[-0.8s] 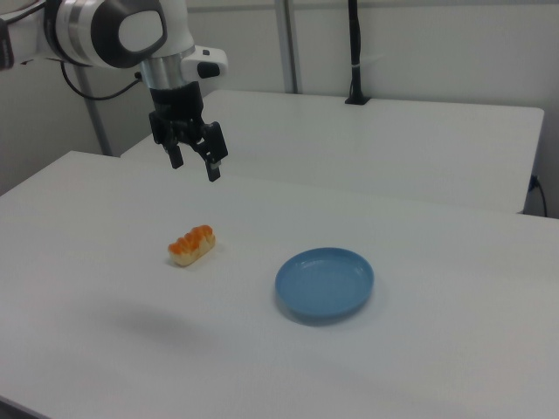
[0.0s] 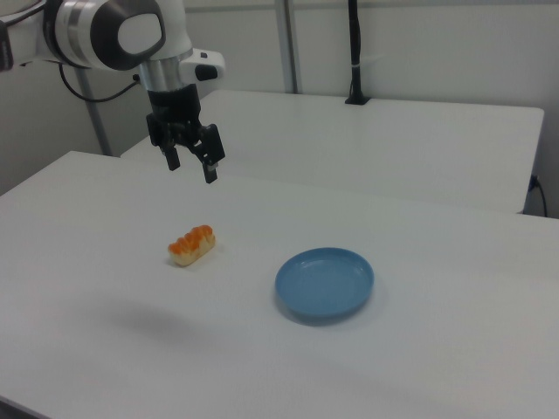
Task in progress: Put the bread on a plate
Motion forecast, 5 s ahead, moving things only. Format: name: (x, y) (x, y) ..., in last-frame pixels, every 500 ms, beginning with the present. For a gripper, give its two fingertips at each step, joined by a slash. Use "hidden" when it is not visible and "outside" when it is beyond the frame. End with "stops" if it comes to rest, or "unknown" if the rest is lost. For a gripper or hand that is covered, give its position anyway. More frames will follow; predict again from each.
orange-topped bread roll: (192, 245) (192, 245) (192, 245) (192, 245) (192, 245) (192, 245) (214, 241) (254, 233) (288, 246) (319, 269) (321, 272)
gripper: (212, 180)/(178, 169) (197, 189)/(163, 178) (186, 194)/(155, 184) (187, 212)/(161, 200) (193, 243)/(169, 232) (199, 257)/(178, 246) (196, 253)/(187, 248) (245, 238)/(235, 235) (304, 252)/(292, 248) (325, 281)/(312, 276) (333, 279)/(304, 269)

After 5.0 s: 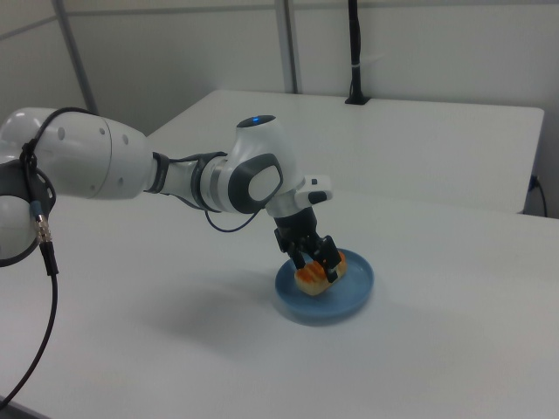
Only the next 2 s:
gripper: (333, 279)/(304, 270) (319, 246)/(290, 235) (227, 197)/(196, 189) (189, 184)/(159, 177) (192, 182)/(160, 172)

